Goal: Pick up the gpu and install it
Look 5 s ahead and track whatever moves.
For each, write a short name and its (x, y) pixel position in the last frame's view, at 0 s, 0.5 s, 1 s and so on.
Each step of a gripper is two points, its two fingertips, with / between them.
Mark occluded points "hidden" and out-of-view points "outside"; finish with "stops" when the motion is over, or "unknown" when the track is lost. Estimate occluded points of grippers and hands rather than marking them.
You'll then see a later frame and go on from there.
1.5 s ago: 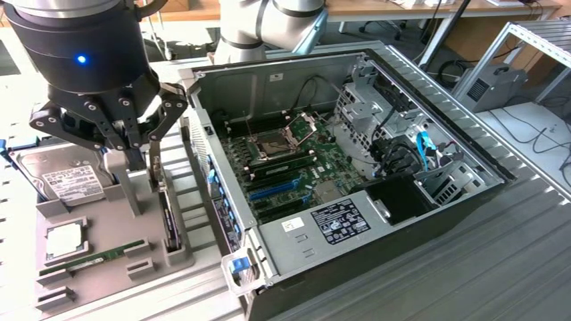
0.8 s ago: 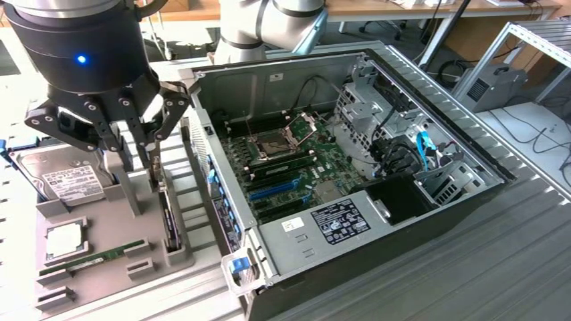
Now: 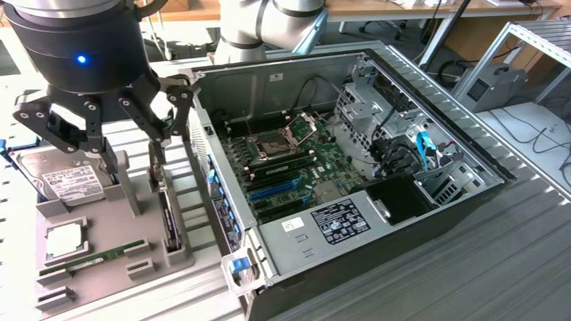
gripper: (159, 161)/(121, 169) (161, 161)/(118, 170) (161, 163)/(119, 171) (162, 165)/(120, 173) (163, 166)/(122, 175) (165, 168)/(124, 176) (165, 170)/(125, 178) (166, 172)/(126, 181) (168, 175)/(128, 183) stops

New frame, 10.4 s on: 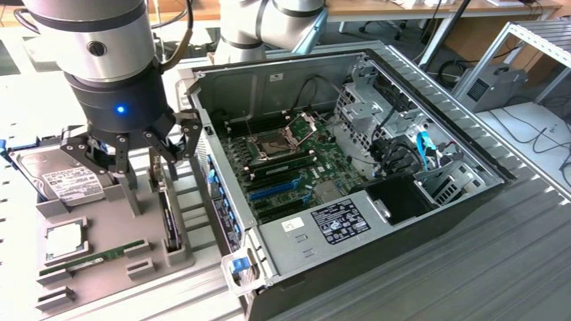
gripper: (174, 177)/(138, 185) (174, 176)/(138, 185) (175, 175)/(139, 183) (175, 174)/(140, 182) (175, 174)/(141, 182) (177, 174)/(142, 182) (177, 174)/(143, 182) (178, 174)/(144, 182) (179, 174)/(145, 182) (180, 172)/(146, 180) (183, 171)/(150, 179)

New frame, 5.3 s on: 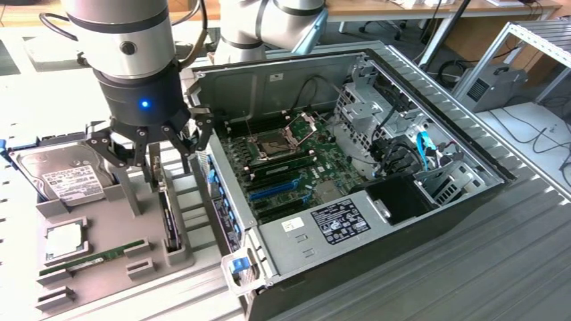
gripper: (187, 170)/(154, 178) (189, 169)/(157, 177) (191, 169)/(159, 177) (194, 168)/(162, 175) (195, 167)/(163, 174) (192, 168)/(159, 175) (187, 170)/(154, 177) (184, 173)/(151, 181) (182, 178)/(150, 186) (180, 181)/(149, 189) (180, 184)/(149, 192)

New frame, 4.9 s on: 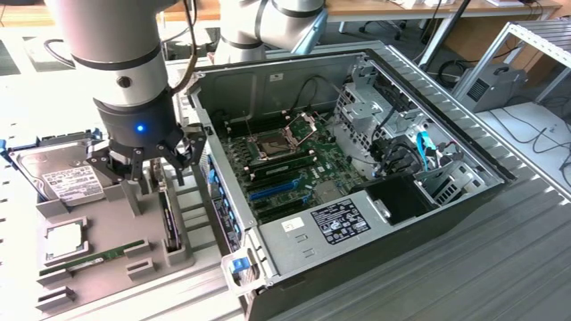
gripper: (180, 183)/(149, 191) (180, 187)/(149, 195) (180, 190)/(150, 197) (181, 191)/(150, 199) (181, 193)/(151, 200) stops

